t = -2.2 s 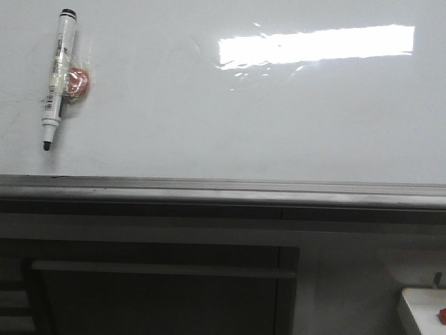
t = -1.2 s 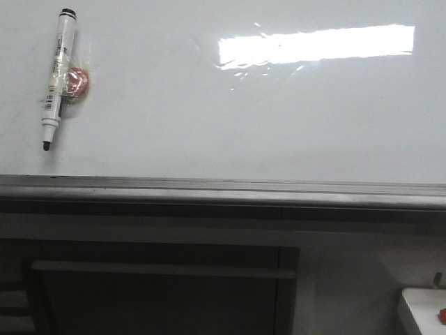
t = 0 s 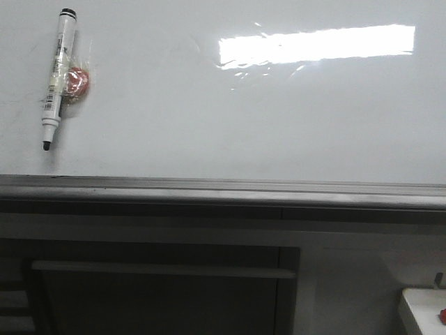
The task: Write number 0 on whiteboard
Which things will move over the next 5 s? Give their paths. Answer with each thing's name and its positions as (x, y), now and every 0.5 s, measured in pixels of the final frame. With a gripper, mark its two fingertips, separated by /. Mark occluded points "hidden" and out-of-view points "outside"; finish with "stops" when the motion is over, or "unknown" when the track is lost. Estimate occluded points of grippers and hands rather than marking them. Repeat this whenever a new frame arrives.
white marker with taped red magnet: (61, 79) (61, 79) (61, 79) (61, 79) (60, 78) (72, 54) (98, 37) (151, 62) (153, 74) (164, 116) (163, 108)
left gripper: outside outside outside (84, 110)/(54, 99) (70, 115)/(49, 105) (69, 102)/(50, 87) (78, 98)/(61, 74) (106, 138)/(92, 100) (110, 149)/(96, 111) (120, 188)/(109, 154) (121, 180)/(108, 146)
right gripper: outside outside outside outside outside outside outside (340, 8)/(351, 2) (170, 31)/(191, 21) (158, 77)/(186, 71) (171, 99)/(183, 88)

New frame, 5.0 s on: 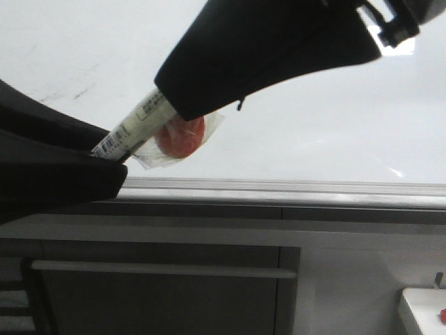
white marker with taped red magnet: (163, 108) (158, 98) (152, 88) (156, 76) (171, 61) (168, 64) (157, 60) (160, 5) (170, 28) (176, 48) (169, 62)
right gripper: (171, 99)/(183, 88) (167, 84)/(179, 76) (163, 70)/(175, 64) (167, 54)/(179, 52) (185, 37)/(198, 38) (180, 42)/(193, 41) (165, 40)/(178, 38) outside outside (186, 27)/(198, 26) (179, 40)/(191, 36)

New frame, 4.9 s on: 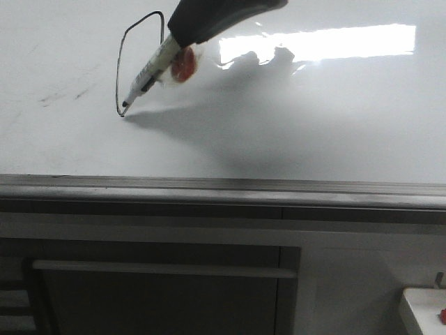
white marker with taped red magnet: (166, 57) (180, 80) (119, 73) (108, 71) (29, 43) (13, 45) (15, 57) (18, 68) stops
left gripper: outside (1, 27)/(0, 14) (108, 126)/(82, 74) (111, 129)/(79, 91) (47, 90)/(17, 70) (35, 78)/(9, 51) (40, 75)/(18, 35) (45, 73)/(28, 20) outside outside outside
right gripper: (175, 37)/(187, 34) (194, 54)/(203, 44) (128, 49)/(144, 38) (116, 44)/(131, 34) (120, 20)/(155, 7) (124, 16)/(170, 1) (126, 19)/(180, 3) (128, 22)/(190, 4) outside outside outside

